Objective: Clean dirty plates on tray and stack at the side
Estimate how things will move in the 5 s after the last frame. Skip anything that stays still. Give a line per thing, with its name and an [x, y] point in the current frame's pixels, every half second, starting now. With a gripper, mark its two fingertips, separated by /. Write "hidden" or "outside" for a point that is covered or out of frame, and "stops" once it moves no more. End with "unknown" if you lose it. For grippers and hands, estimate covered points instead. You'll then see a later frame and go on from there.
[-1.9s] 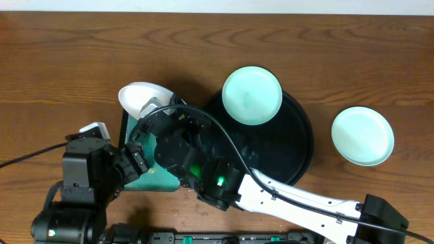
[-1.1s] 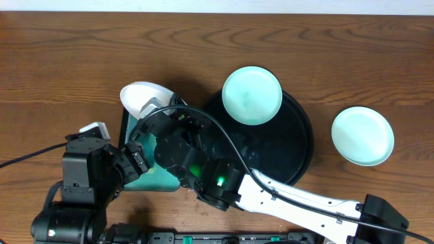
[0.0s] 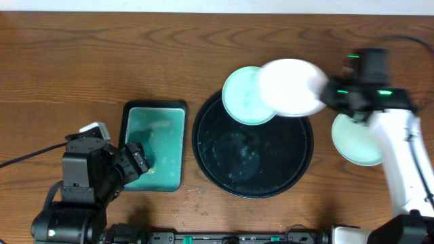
white plate: [293, 87] [321, 106] [349, 125] [363, 136] stops
mint green plate: [252, 96] [252, 96] [252, 96] [251, 100] [250, 108] [248, 124] [247, 159] stops
green and yellow sponge: [143, 159] [143, 159] [143, 159] [143, 159] [143, 159] [143, 159] [143, 159] [143, 159] [143, 159] [144, 156] [147, 149]
robot's left gripper: [108, 159]/[140, 147] [108, 159]/[140, 147] [108, 159]/[140, 147] [108, 159]/[140, 147] [108, 159]/[140, 147] [108, 159]/[140, 147] [108, 159]/[140, 147] [109, 156]/[141, 144] [123, 154]/[154, 141] [146, 154]/[148, 154] [145, 140]/[147, 140]
robot's right gripper: [331, 97]/[331, 97] [391, 149]/[393, 153] [330, 102]/[338, 107] [272, 89]/[288, 88] [281, 103]/[281, 103] [276, 129]/[276, 129] [275, 160]/[282, 161] [275, 141]/[287, 143] [278, 139]/[291, 140] [280, 140]/[293, 141] [277, 143]/[292, 145]

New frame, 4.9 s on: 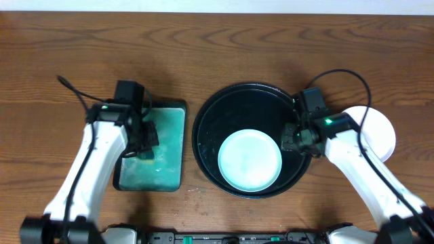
mint green plate: [250, 160] [249, 160] [244, 158] [242, 155] [240, 153] [238, 151] [240, 150] [240, 150] [240, 149] [241, 151] [242, 152]
green and yellow sponge: [145, 150] [151, 146] [167, 149] [202, 155] [228, 158] [224, 155] [244, 163] [231, 158] [210, 149] [158, 136] [152, 159]
robot's left gripper: [145, 145]/[146, 145] [151, 141]/[153, 140] [169, 138]/[171, 138] [244, 151]/[246, 151] [224, 155]/[226, 155] [239, 146]/[240, 146] [261, 162]/[262, 162] [224, 156]/[226, 156] [214, 146]/[216, 146] [154, 135]/[156, 134] [141, 147]/[158, 141]
robot's right gripper: [284, 140]/[299, 143] [270, 154]/[280, 154] [269, 150]/[269, 150] [270, 151]/[270, 151] [270, 153]/[270, 153] [270, 153]/[270, 153] [270, 153]/[270, 153] [270, 153]/[270, 153] [269, 154]/[269, 154] [270, 151]/[270, 151] [270, 147]/[270, 147]

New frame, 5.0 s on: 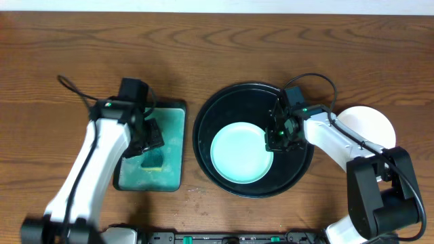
mint green plate: [242, 152] [201, 106] [175, 104] [155, 100] [159, 93] [160, 91] [165, 98] [219, 88] [319, 97] [361, 140] [364, 136]
robot's left gripper: [141, 147]/[158, 141] [128, 147]/[158, 138] stops
robot's right gripper: [270, 147]/[270, 147] [232, 97]/[232, 97] [190, 88]/[190, 88] [185, 87]/[185, 87] [187, 83]/[187, 83] [187, 82]/[187, 82] [193, 88]/[193, 88] [220, 83]/[220, 83] [359, 113]/[359, 113] [387, 153]/[390, 161] [340, 115]/[348, 122]

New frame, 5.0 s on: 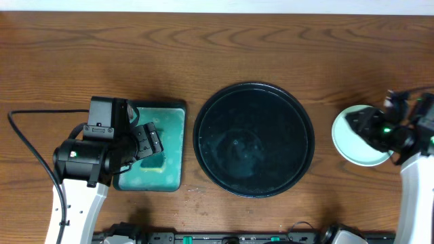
robot's left gripper: [128, 147]/[158, 138] [128, 147]/[158, 138] [128, 144]/[158, 134] [128, 144]/[158, 134] [128, 144]/[158, 134] [128, 144]/[158, 134] [128, 144]/[158, 134] [128, 144]/[158, 134] [119, 131]/[151, 121] [112, 127]/[148, 132] [122, 136]/[155, 141]
robot's right gripper: [340, 115]/[348, 122] [281, 134]/[293, 133] [273, 138]/[287, 137] [261, 140]/[290, 138] [278, 115]/[312, 106] [301, 149]/[337, 142] [302, 141]/[336, 137] stops

